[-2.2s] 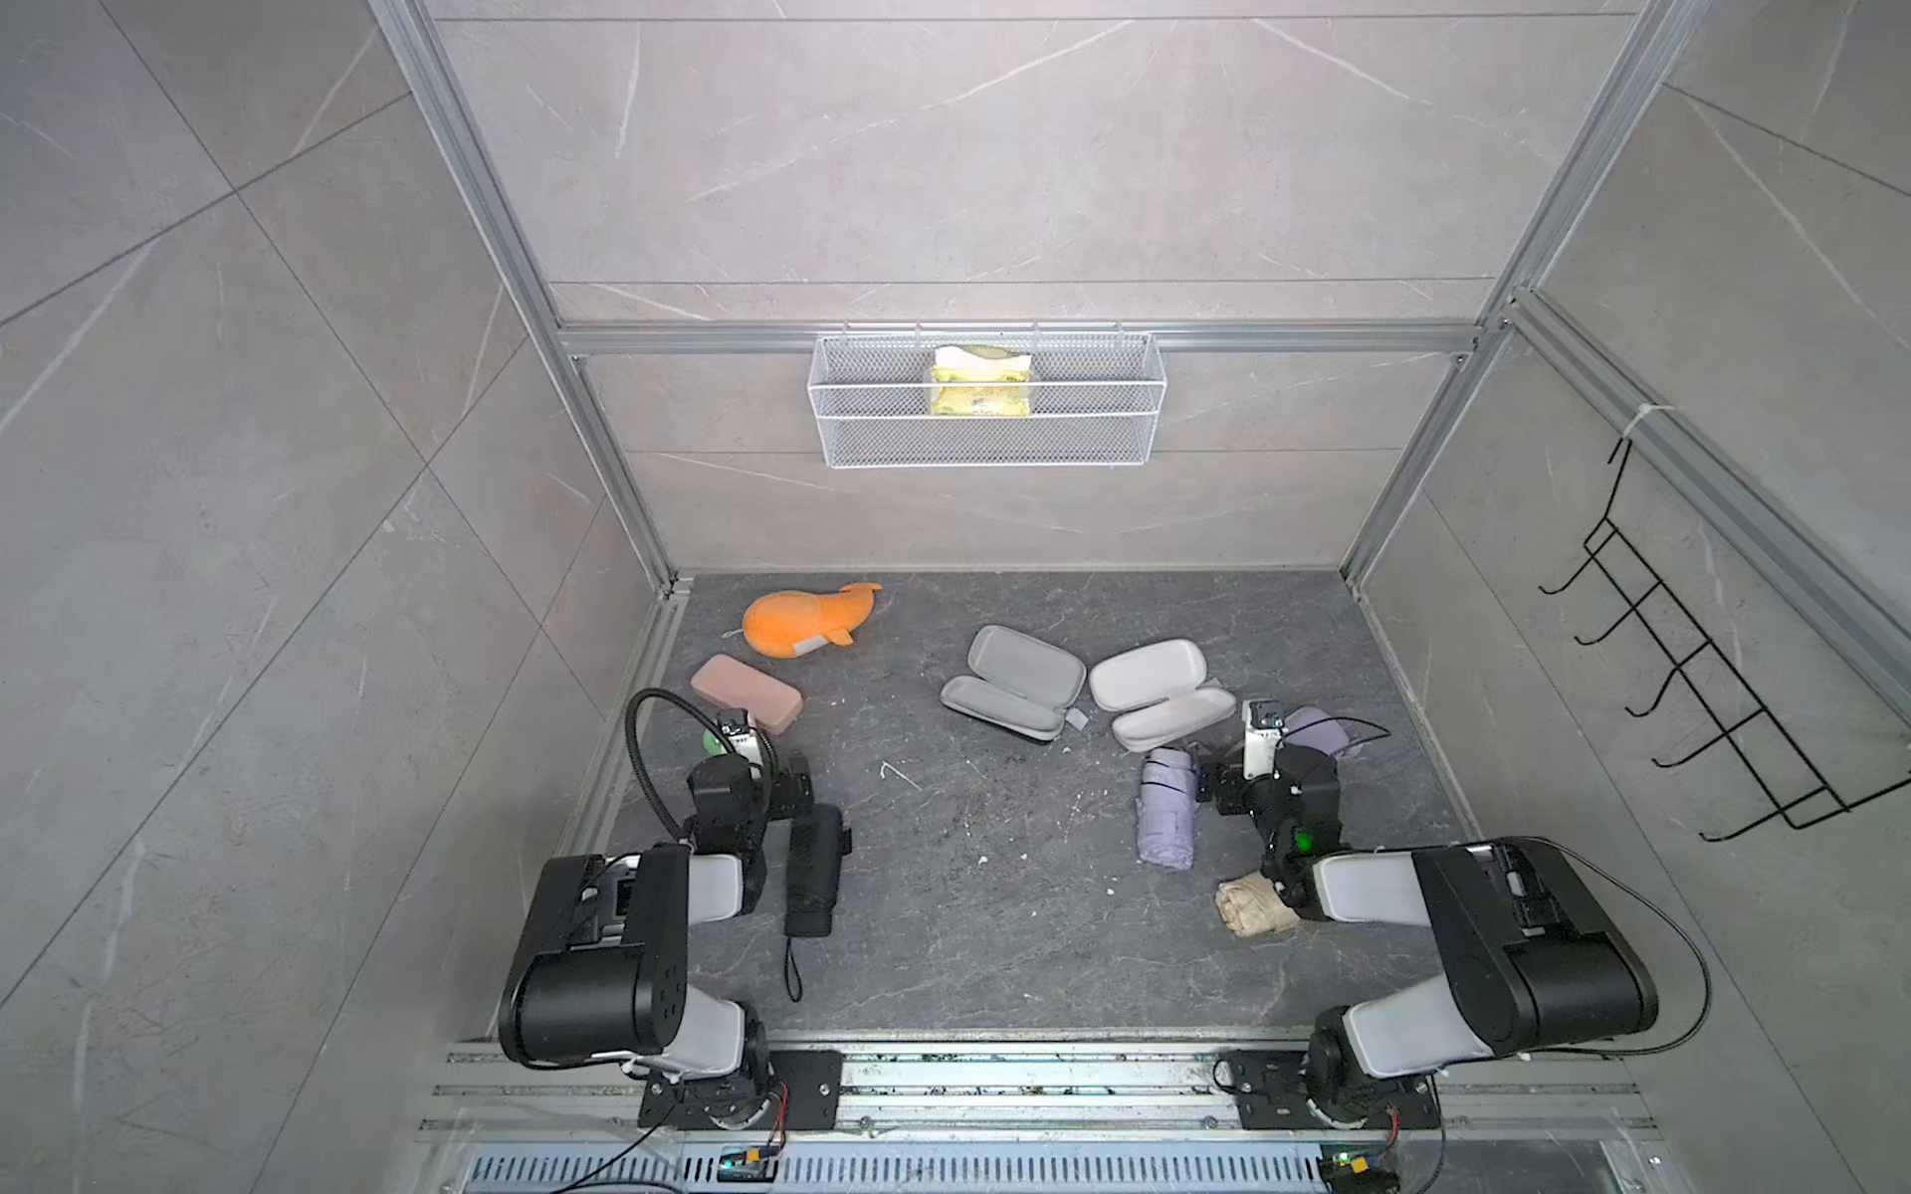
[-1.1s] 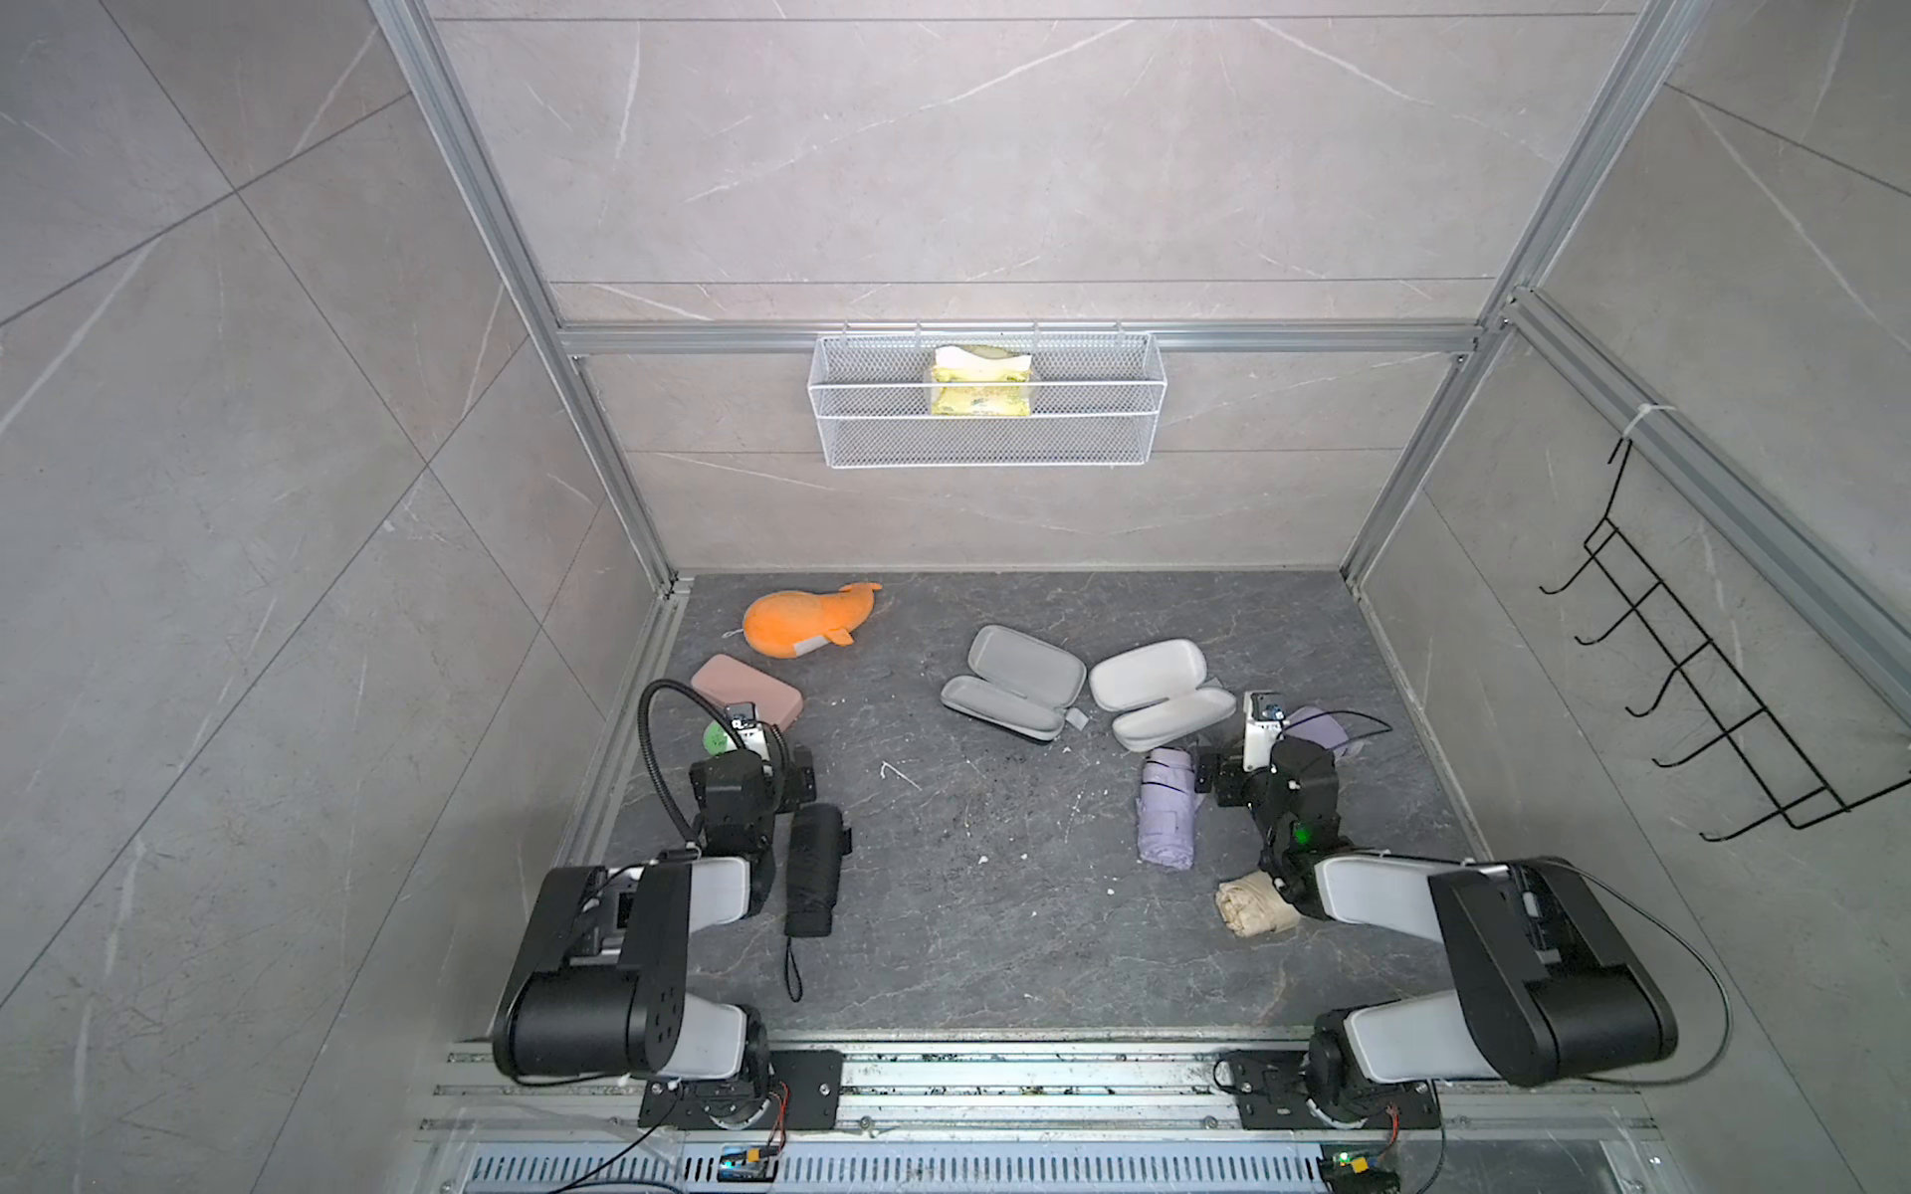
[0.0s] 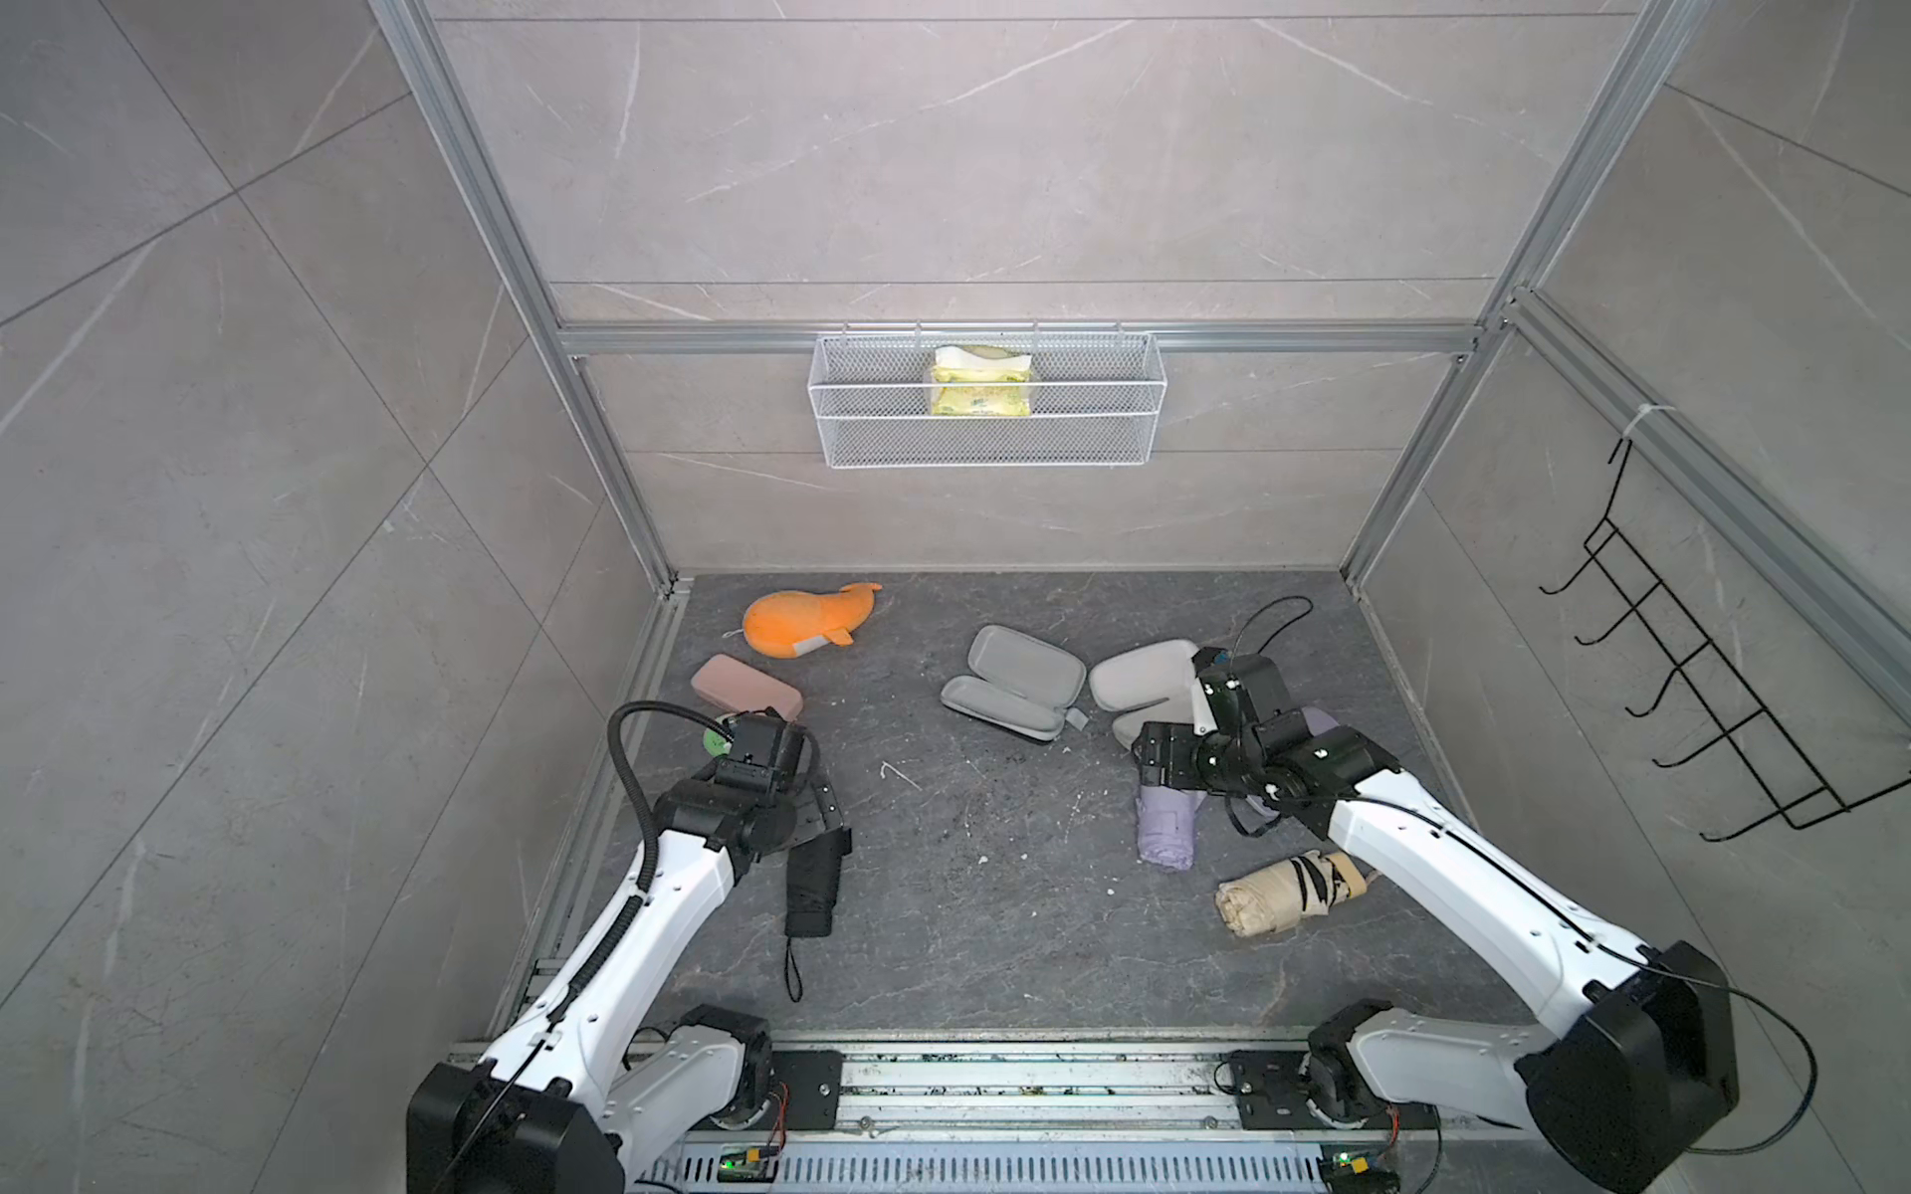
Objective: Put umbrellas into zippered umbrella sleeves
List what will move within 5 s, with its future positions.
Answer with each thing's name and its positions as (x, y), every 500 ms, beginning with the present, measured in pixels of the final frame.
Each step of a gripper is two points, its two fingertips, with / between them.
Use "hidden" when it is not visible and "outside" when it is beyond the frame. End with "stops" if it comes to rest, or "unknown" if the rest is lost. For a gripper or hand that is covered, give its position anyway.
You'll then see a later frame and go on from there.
black folded umbrella: (815, 869) (815, 869) (824, 849) (824, 842) (821, 853) (873, 795) (938, 784) (946, 821) (950, 845) (949, 863) (946, 869)
black zippered sleeve with grey lining: (1015, 684) (1015, 684) (1010, 686) (967, 753) (967, 842) (969, 848) (973, 849) stops
robot's left gripper: (747, 836)/(819, 806) (776, 876)/(837, 843) (807, 862)/(843, 839) (811, 858)/(840, 834) (808, 863)/(835, 840) (877, 750)/(907, 734) (912, 785)/(941, 772) (920, 822)/(949, 808) (933, 848)/(961, 834) (937, 865)/(966, 851) (930, 870)/(973, 852)
robot's right gripper: (1133, 752)/(1199, 755) (1009, 753)/(1067, 724) (983, 754)/(1018, 729) (948, 807)/(953, 804) (888, 878)/(931, 872) (1011, 763)/(1053, 769) (1010, 785)/(1058, 789) (996, 822)/(1031, 824) (1012, 840)/(1019, 842) stops

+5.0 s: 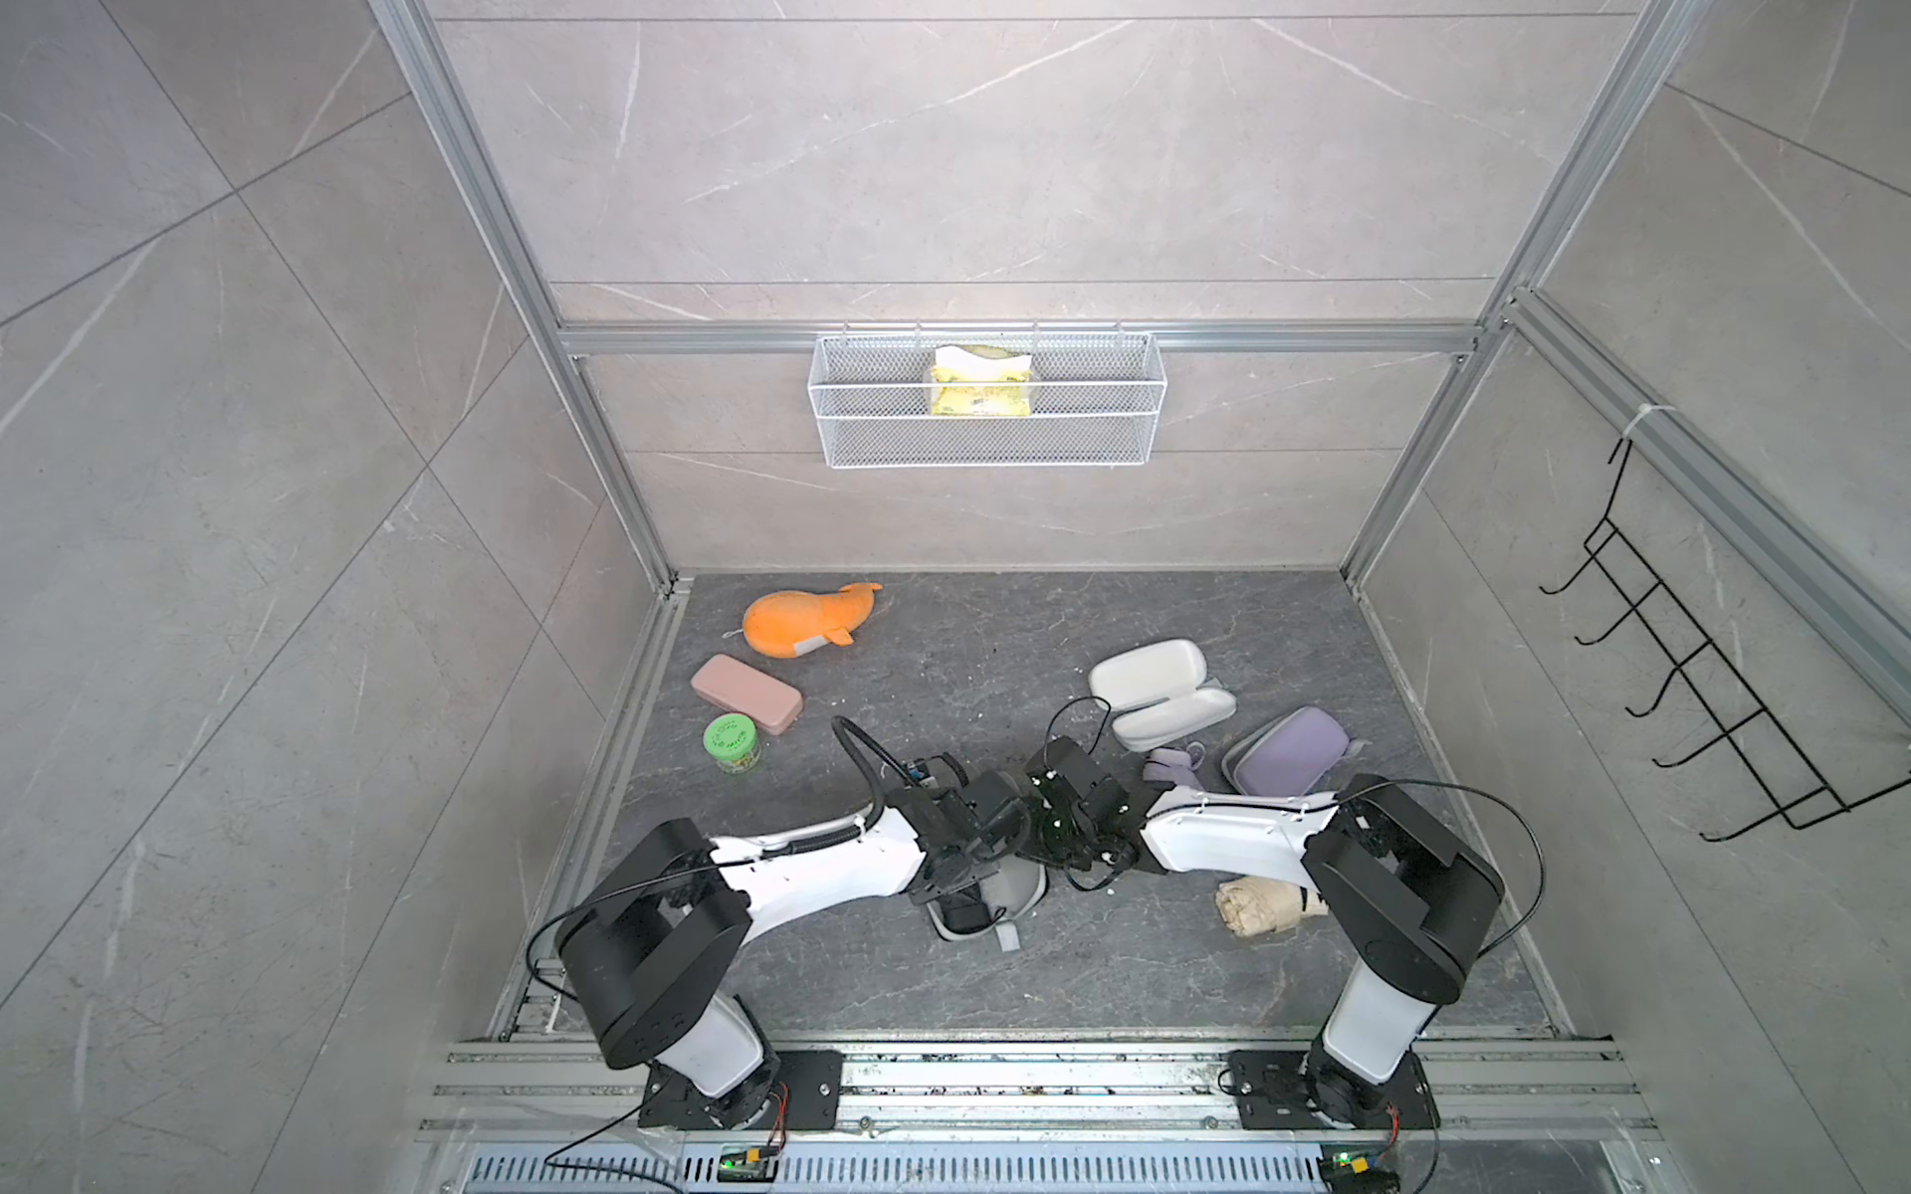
black folded umbrella: (947, 869) (941, 871) (941, 874) (930, 875) (911, 888) hidden hidden hidden hidden hidden hidden
black zippered sleeve with grey lining: (976, 863) (976, 860) (958, 862) (943, 865) (923, 881) (912, 886) (901, 885) (890, 883) (892, 878) (906, 861) (936, 833)
robot's left gripper: (930, 871)/(971, 854) (879, 889)/(925, 858) (914, 879)/(936, 859) (899, 876)/(912, 860) (884, 884)/(902, 861) (880, 890)/(899, 867) (831, 884)/(867, 832) (824, 876)/(868, 821) (847, 910)/(890, 869) (881, 867)/(921, 843) (913, 835)/(948, 823)
robot's right gripper: (1007, 838)/(1022, 842) (979, 835)/(1020, 839) (939, 858)/(979, 846) (922, 858)/(962, 847) (916, 887)/(957, 875) (898, 889)/(935, 887) (893, 895)/(930, 896) (891, 868)/(922, 869) (897, 875)/(921, 875) (968, 877)/(994, 856) (975, 893)/(985, 875)

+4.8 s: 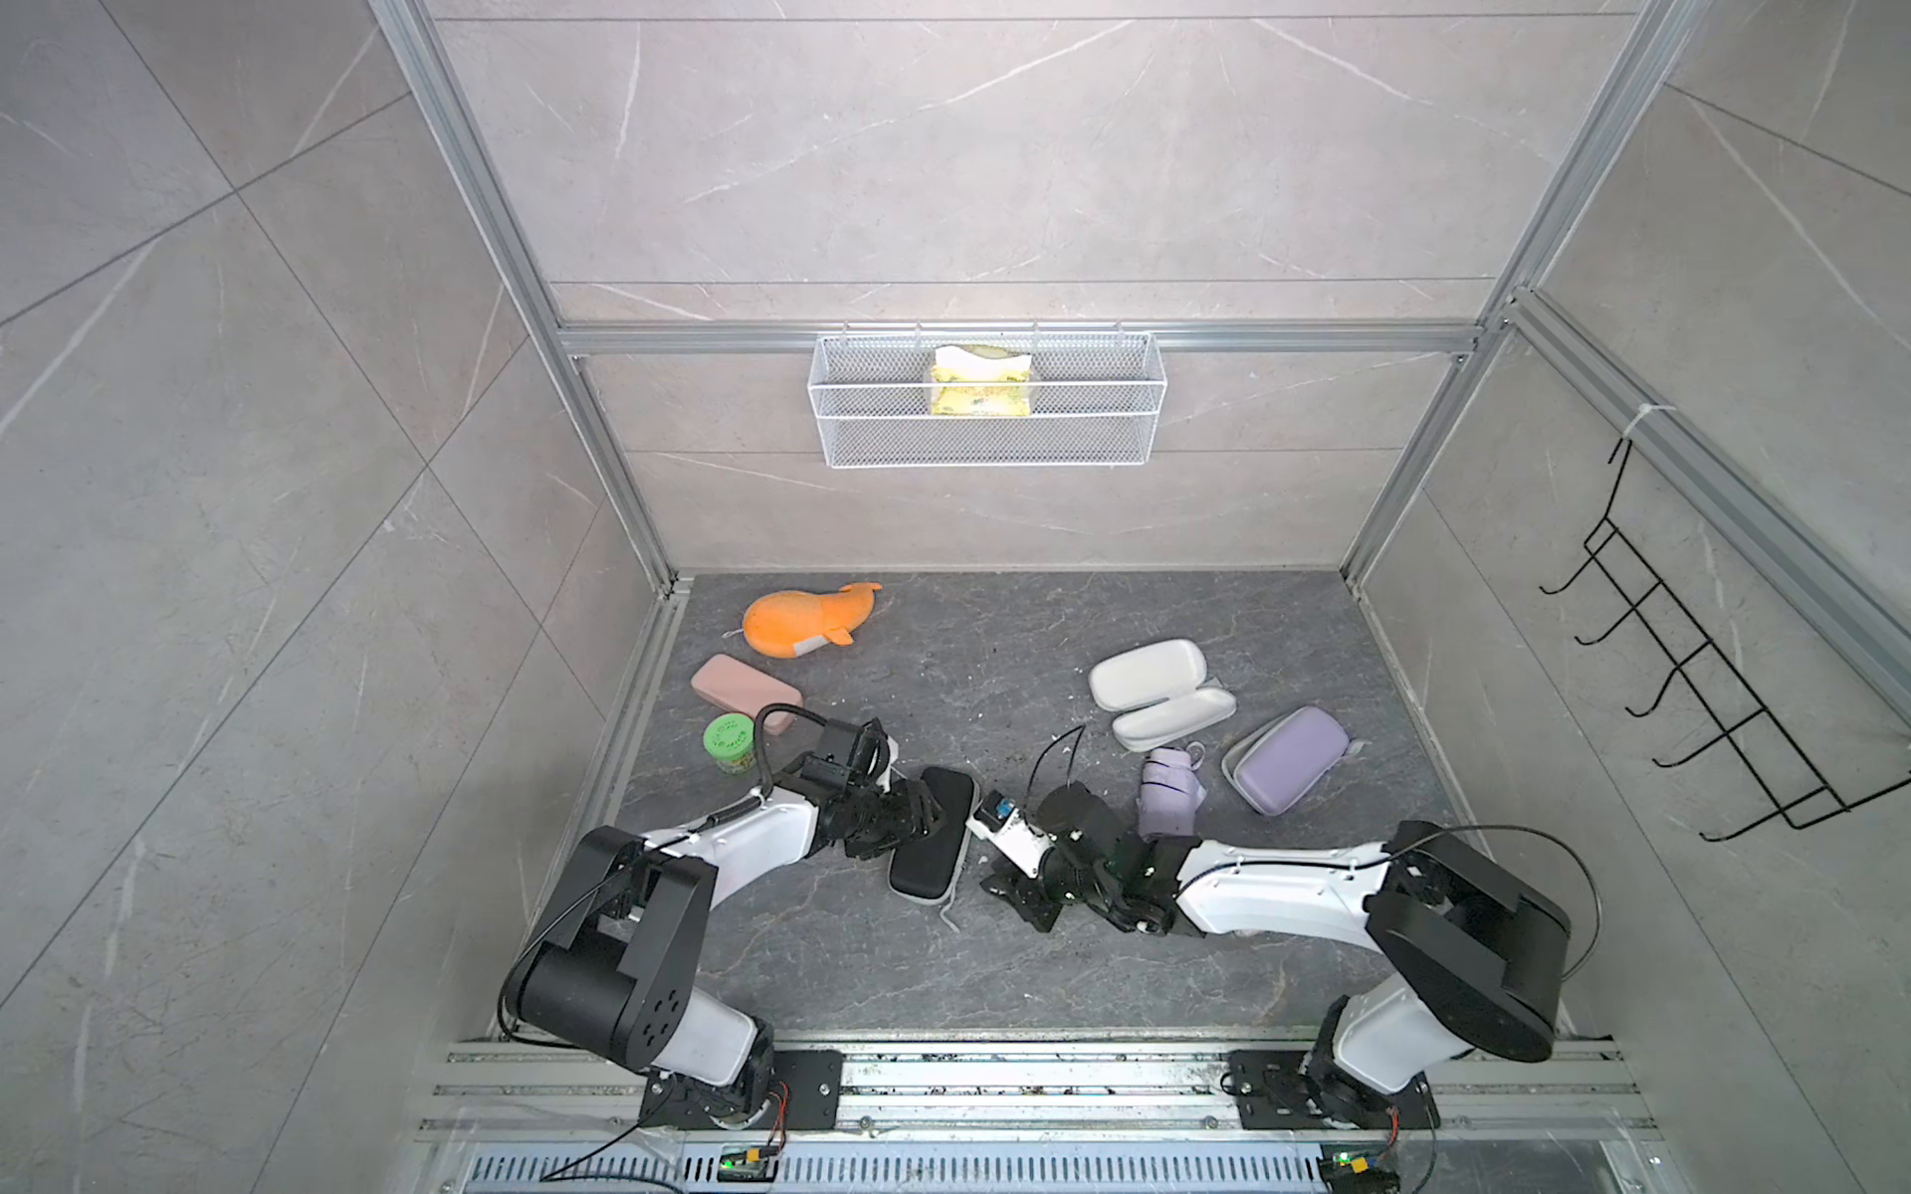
black zippered sleeve with grey lining: (932, 833) (944, 833) (947, 821) (944, 824) (946, 824) (952, 820) (962, 813) (973, 806) (964, 822) stops
robot's left gripper: (907, 837)/(944, 823) (920, 834)/(951, 824) (928, 821)/(956, 813) (917, 844)/(971, 832) (919, 875)/(985, 871) (931, 870)/(983, 873) (943, 857)/(988, 861) (951, 857)/(994, 862) (935, 871)/(1001, 889) (922, 858)/(985, 880) (927, 854)/(969, 869)
robot's right gripper: (983, 888)/(994, 869) (969, 882)/(978, 865) (972, 862)/(976, 856) (978, 852)/(979, 850) (980, 854)/(981, 853) (987, 847)/(988, 846) (995, 822)/(996, 821) (1003, 798)/(1005, 797) (997, 833)/(998, 832) (988, 845)/(989, 844) (996, 803)/(996, 802)

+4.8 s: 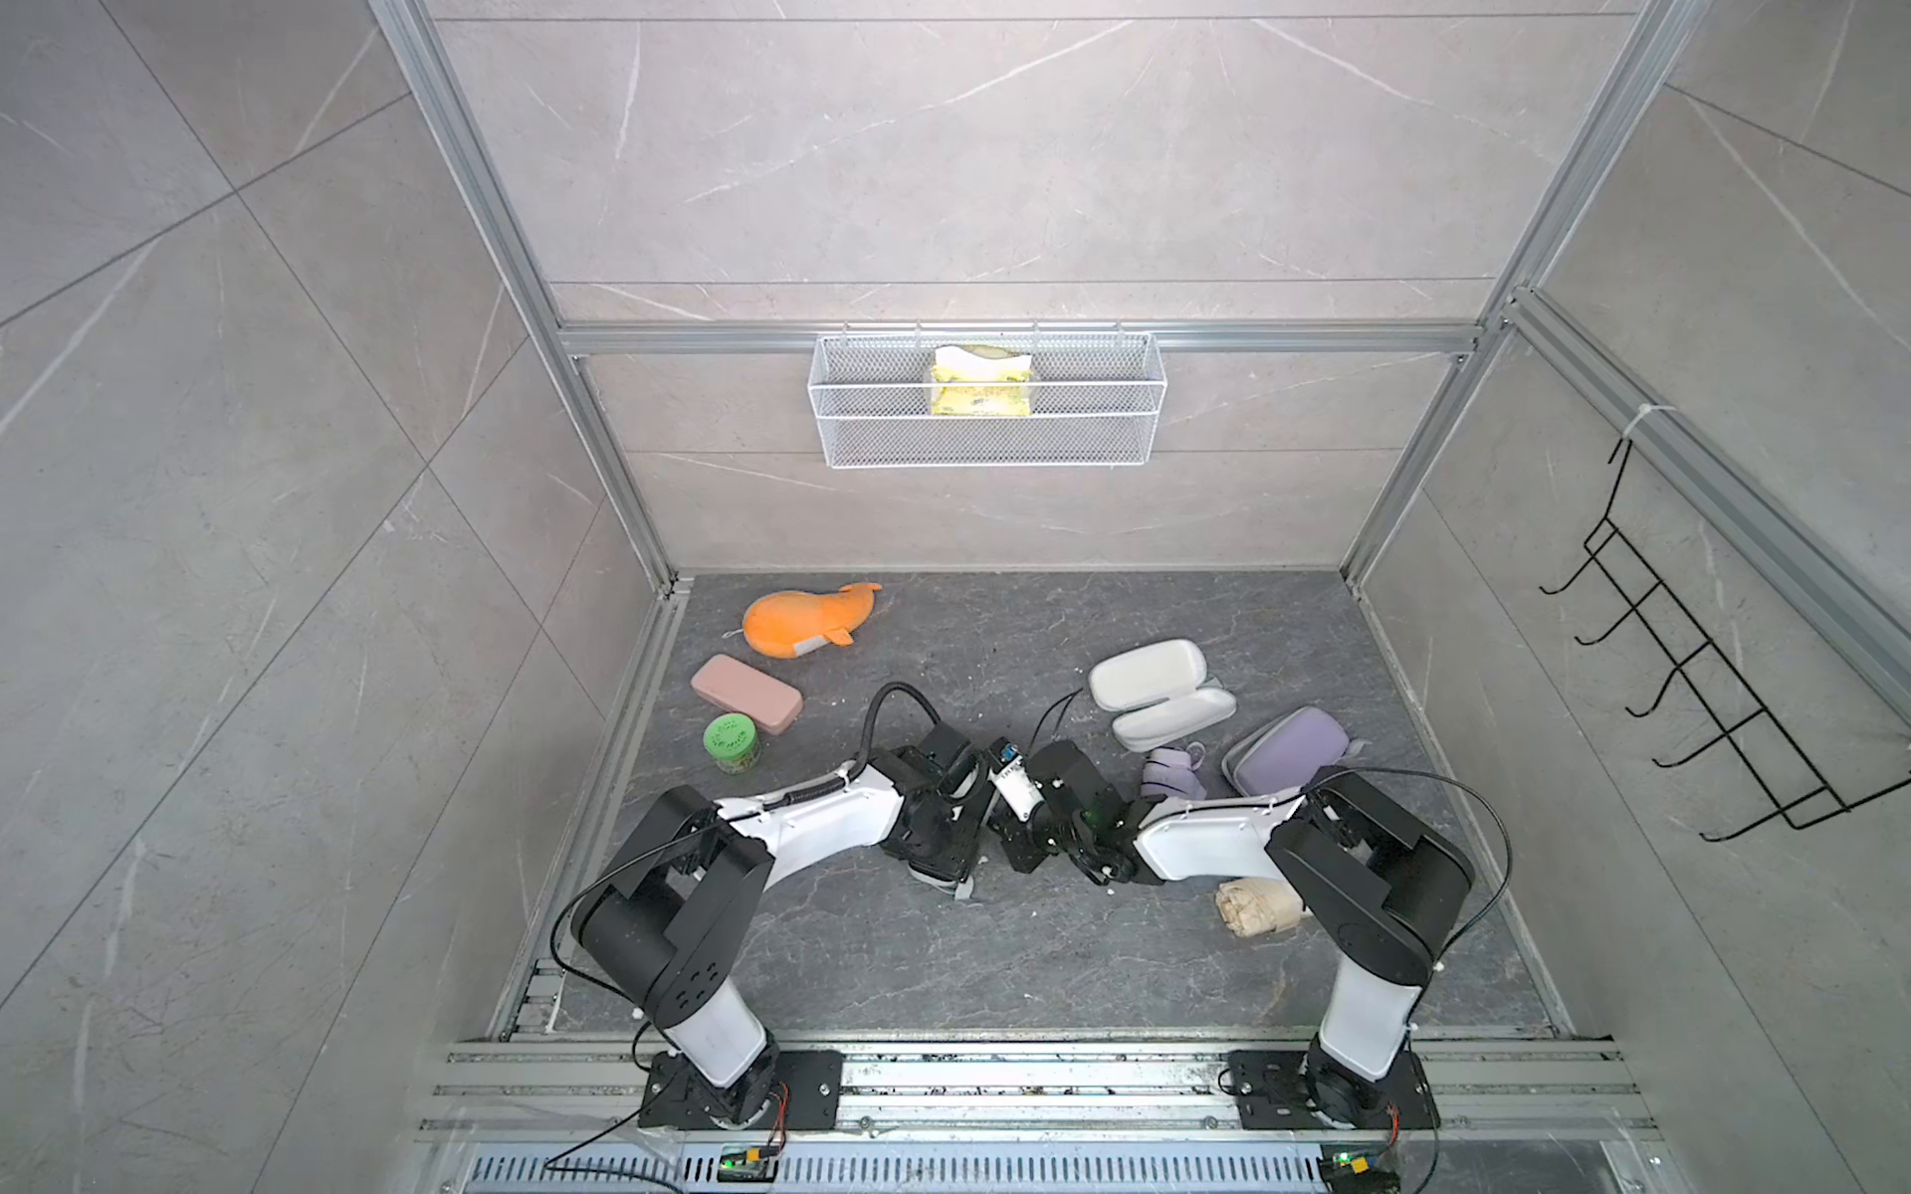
robot's left gripper: (928, 853)/(971, 870) (933, 854)/(974, 869) (933, 858)/(995, 884) (918, 853)/(983, 849) (902, 860)/(965, 850) (905, 863)/(965, 850) (912, 857)/(962, 843) (929, 850)/(968, 835) (878, 858)/(928, 821) (910, 860)/(941, 812) (927, 847)/(941, 821)
robot's right gripper: (990, 822)/(991, 821) (1008, 781)/(1009, 780) (1024, 797)/(1025, 796) (1035, 821)/(1048, 815) (1020, 813)/(1062, 801) (1013, 765)/(1056, 772) (1002, 775)/(1040, 789) (1010, 782)/(1024, 793) stops

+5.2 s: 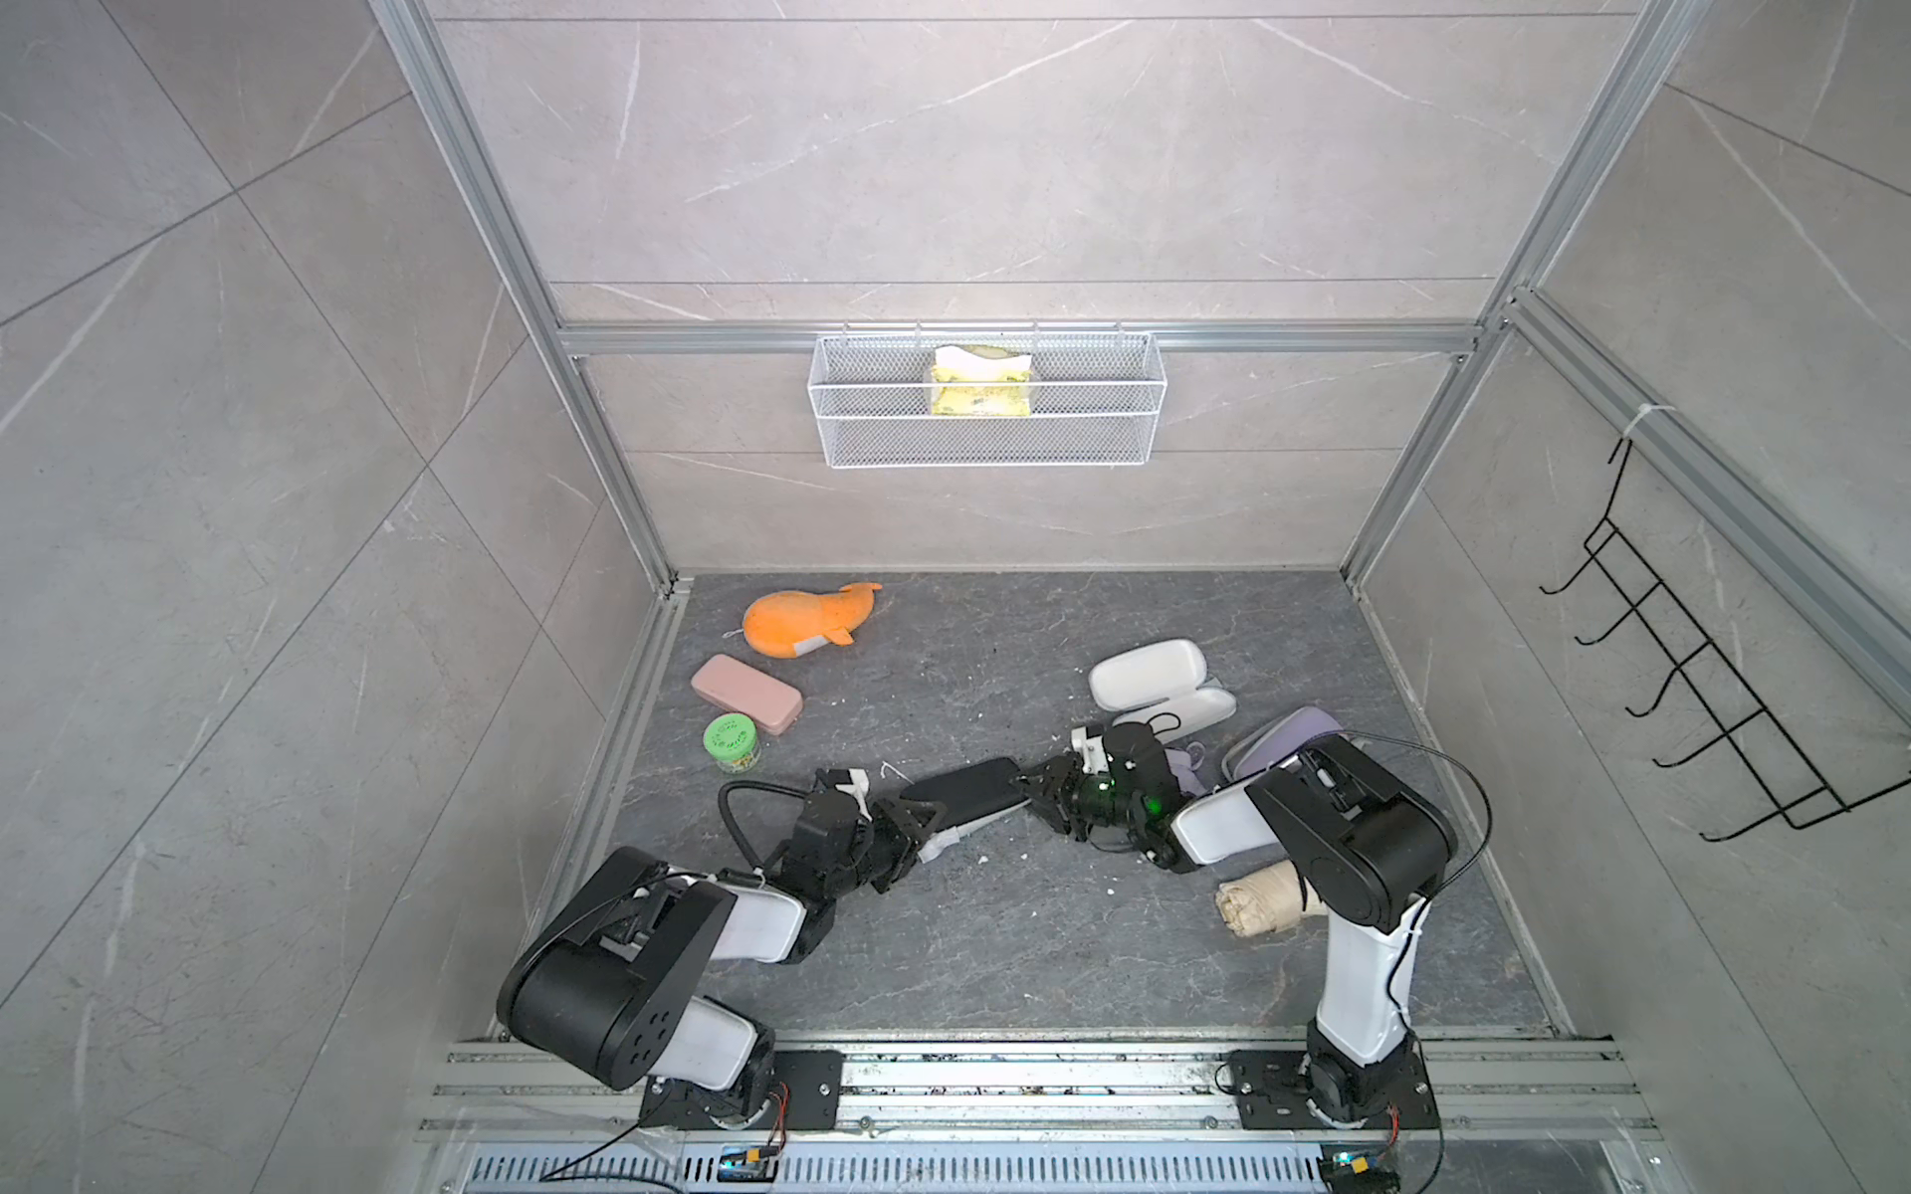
black zippered sleeve with grey lining: (959, 803) (967, 797) (989, 764) (994, 728) (986, 697) (966, 698) (949, 681) (959, 666) (988, 657) stops
robot's left gripper: (933, 828)/(941, 813) (937, 820)/(946, 803) (957, 787)/(966, 772) (945, 755)/(970, 718) (960, 758)/(993, 718) (954, 705)/(971, 679) (940, 682)/(949, 669) (959, 645)/(974, 638) (982, 646)/(998, 641) (984, 646)/(1001, 641) (964, 656)/(979, 649)
robot's right gripper: (1009, 783)/(1017, 799) (1017, 772)/(1042, 810) (1016, 752)/(1028, 785) (1018, 714)/(1019, 730) (1012, 685)/(1015, 702) (984, 692)/(987, 709) (998, 691)/(1005, 723) (1004, 758)/(1032, 753) (1003, 729)/(1025, 724) (1016, 726)/(1018, 726) (1011, 739)/(1012, 739)

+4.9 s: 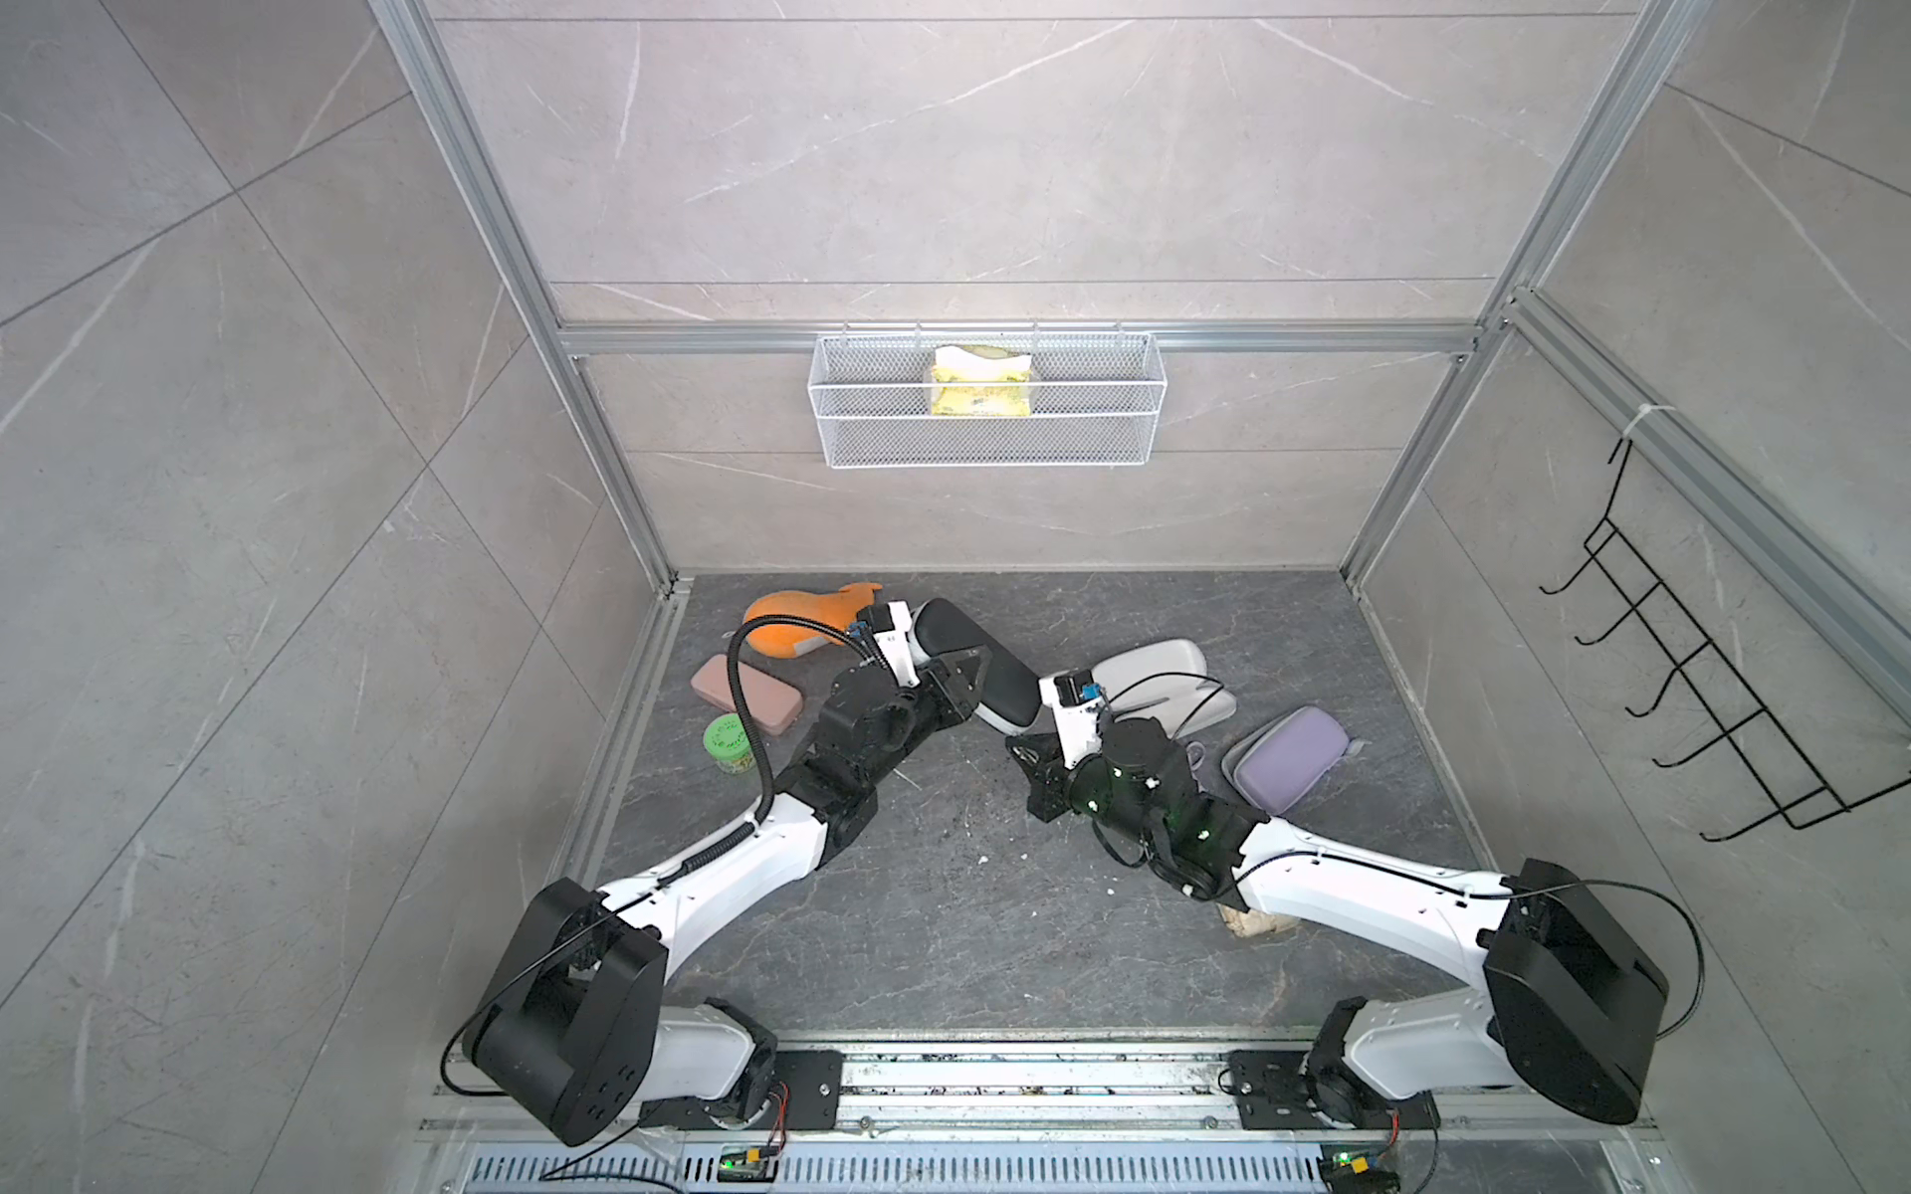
black zippered sleeve with grey lining: (979, 666) (976, 663) (973, 660) (990, 673) (994, 678) (1013, 666) (1014, 656) (1008, 649) (992, 659) (977, 661) (972, 704)
robot's left gripper: (966, 656)/(982, 649) (932, 642)/(944, 632) (974, 654)/(983, 645) (1003, 676)/(1019, 651) (994, 664)/(1001, 652) (1001, 642)/(1015, 641) (1012, 634)/(1028, 638) (1009, 628)/(1024, 631) (990, 639)/(1007, 640) (980, 651)/(994, 649) (976, 697)/(989, 698)
robot's right gripper: (1013, 740)/(1014, 739) (1017, 737)/(1053, 721) (1037, 691)/(1047, 714) (1032, 684)/(1032, 698) (1037, 685)/(1043, 707) (1013, 771)/(1040, 757) (1013, 740)/(1030, 729) (1011, 728)/(1012, 728) (1038, 714)/(1040, 714) (1025, 710)/(1026, 709) (1035, 701)/(1066, 677)

